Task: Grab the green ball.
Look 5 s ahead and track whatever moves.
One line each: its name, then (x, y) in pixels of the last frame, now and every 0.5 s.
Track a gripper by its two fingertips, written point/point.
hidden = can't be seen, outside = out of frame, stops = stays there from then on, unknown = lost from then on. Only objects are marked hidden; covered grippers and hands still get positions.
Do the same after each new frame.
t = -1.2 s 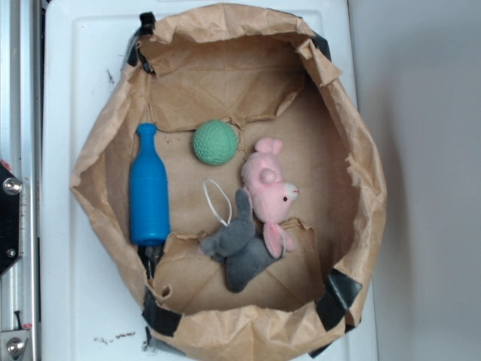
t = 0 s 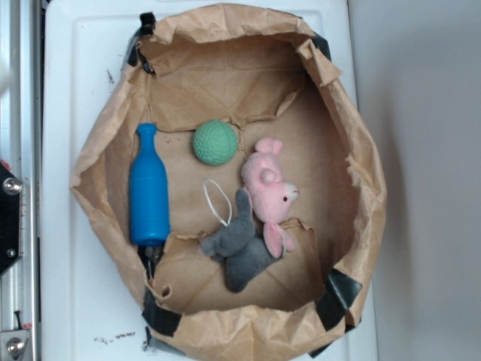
gray plush elephant: (240, 246) (240, 246) (240, 246) (240, 246) (240, 246) (240, 246) (240, 246) (238, 248) (239, 249) (243, 250) (246, 254)
black robot gripper: outside outside outside (226, 115)/(274, 132) (204, 126)/(251, 143) (204, 131)/(250, 148) (210, 155)/(254, 167) (199, 162)/(244, 174) (194, 156)/(239, 168) (200, 140)/(243, 151) (203, 156)/(247, 163)

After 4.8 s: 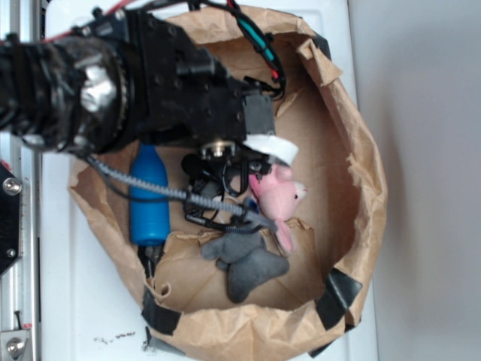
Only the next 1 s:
black robot gripper: (203, 154)/(247, 163) (209, 150)/(250, 156) (220, 136)/(258, 141)

